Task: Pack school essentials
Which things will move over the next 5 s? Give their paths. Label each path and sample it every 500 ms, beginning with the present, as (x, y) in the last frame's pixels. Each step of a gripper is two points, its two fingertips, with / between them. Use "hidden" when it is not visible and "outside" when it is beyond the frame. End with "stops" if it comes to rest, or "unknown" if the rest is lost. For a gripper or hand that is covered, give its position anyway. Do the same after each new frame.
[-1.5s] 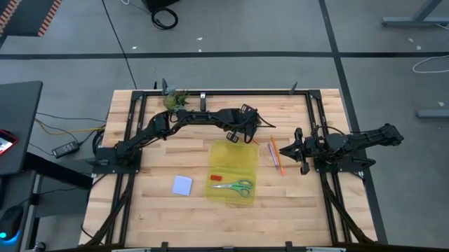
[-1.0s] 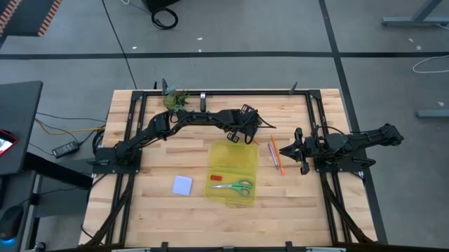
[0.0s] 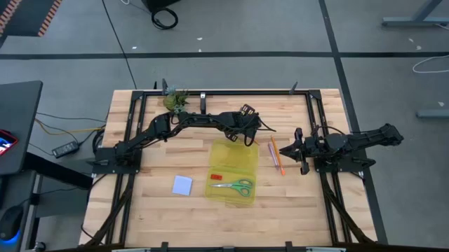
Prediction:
yellow crayon box: (245, 118) (244, 120) (243, 122) (240, 128) (235, 139) (231, 156) (226, 172) (230, 183) (233, 187) stops
robot's left gripper: (243, 120)/(243, 120) (243, 117)/(243, 117) (240, 123)/(240, 123) (238, 132)/(238, 132) (232, 144)/(232, 144) (225, 159)/(225, 159) (219, 176)/(219, 176) (224, 190)/(224, 190) (230, 193)/(230, 193) (235, 191)/(235, 196) (226, 184)/(226, 191)

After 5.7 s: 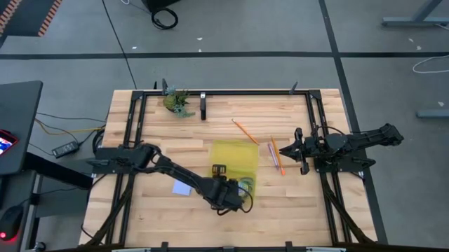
yellow crayon box: (234, 190) (238, 191) (242, 192) (248, 191) (248, 191) (245, 191) stops
robot's left gripper: (223, 180)/(223, 185) (228, 182)/(228, 185) (236, 183)/(236, 185) (228, 183)/(228, 184) (220, 180)/(219, 180) (216, 172)/(216, 172) (204, 162)/(204, 162) (198, 158)/(198, 158) (191, 151)/(191, 152) (188, 147)/(188, 147) (186, 142)/(186, 142)
robot's right gripper: (280, 153)/(279, 150) (280, 153)/(279, 150) (280, 153)/(279, 150) (280, 153)/(279, 150) (280, 153)/(279, 150) (279, 153)/(279, 151) (279, 153)/(279, 150) (280, 150)/(280, 148) (279, 133)/(279, 131) (275, 133)/(276, 131) (271, 138)/(273, 136)

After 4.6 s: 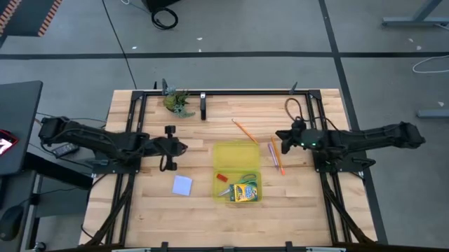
purple pen: (273, 156) (273, 156) (273, 156) (273, 156) (273, 156) (273, 156) (274, 154) (267, 151) (252, 153) (239, 162) (239, 171)
orange pencil: (277, 155) (277, 155) (277, 155) (277, 155) (277, 155) (277, 155) (283, 153) (295, 149) (302, 145) stops
robot's left gripper: (188, 146)/(188, 147) (186, 140)/(186, 141) (185, 134)/(185, 134) (186, 137)/(186, 137) (186, 138)/(186, 139) stops
robot's right gripper: (275, 133)/(276, 132) (269, 140)/(272, 137) (266, 148)/(270, 144) (269, 148)/(273, 145) (270, 155)/(274, 152) (269, 157)/(271, 155) (272, 155)/(273, 154) (264, 150)/(266, 149) (238, 156)/(239, 154) (231, 166)/(232, 164) (234, 173)/(235, 171)

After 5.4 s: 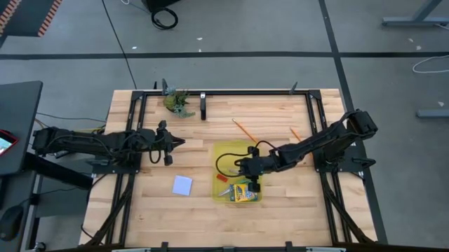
robot's left gripper: (185, 140)/(186, 142) (185, 140)/(186, 142) (185, 143)/(186, 145) (180, 142)/(180, 142) (176, 145)/(176, 145) (172, 145)/(172, 145) (174, 146)/(174, 146) (174, 147)/(174, 148) stops
robot's right gripper: (239, 175)/(239, 173) (242, 176)/(242, 172) (241, 169)/(241, 162) (249, 152)/(250, 146) (262, 143)/(265, 138) (278, 136)/(282, 132) (289, 136)/(293, 133) (297, 139)/(301, 136) (301, 146)/(305, 142) (301, 147)/(302, 145) (299, 147)/(300, 146)

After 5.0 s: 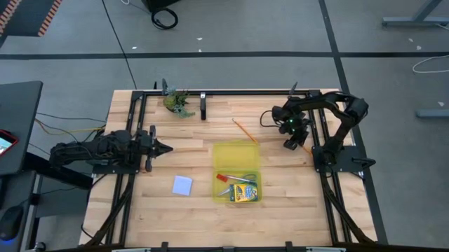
orange pencil: (300, 143) (297, 149) (279, 151) (255, 151) (237, 161) (239, 168) (240, 172) stops
robot's right gripper: (299, 147)/(300, 146) (294, 150)/(295, 149) (275, 153)/(276, 152) (252, 153)/(253, 152) (237, 167)/(237, 165) (240, 172)/(240, 171) (242, 174)/(241, 172) (240, 171)/(240, 166) (234, 139)/(235, 134) (234, 125)/(236, 121) (234, 125)/(236, 121)

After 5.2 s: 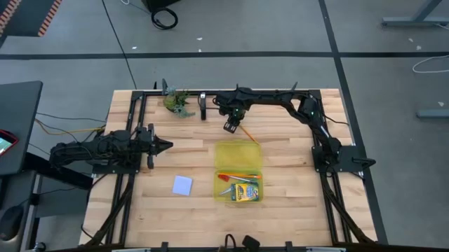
orange pencil: (246, 132) (248, 129) (249, 129) (245, 134) (241, 147) (241, 158) (241, 168) (242, 177) stops
robot's right gripper: (234, 124)/(236, 121) (234, 126)/(235, 125) (235, 127)/(236, 126) (230, 131)/(230, 130) (225, 146)/(226, 144) (225, 156)/(225, 155) (221, 166)/(221, 165) (227, 174)/(227, 173) (227, 174)/(227, 173) (225, 175)/(225, 174) (223, 177)/(224, 175)

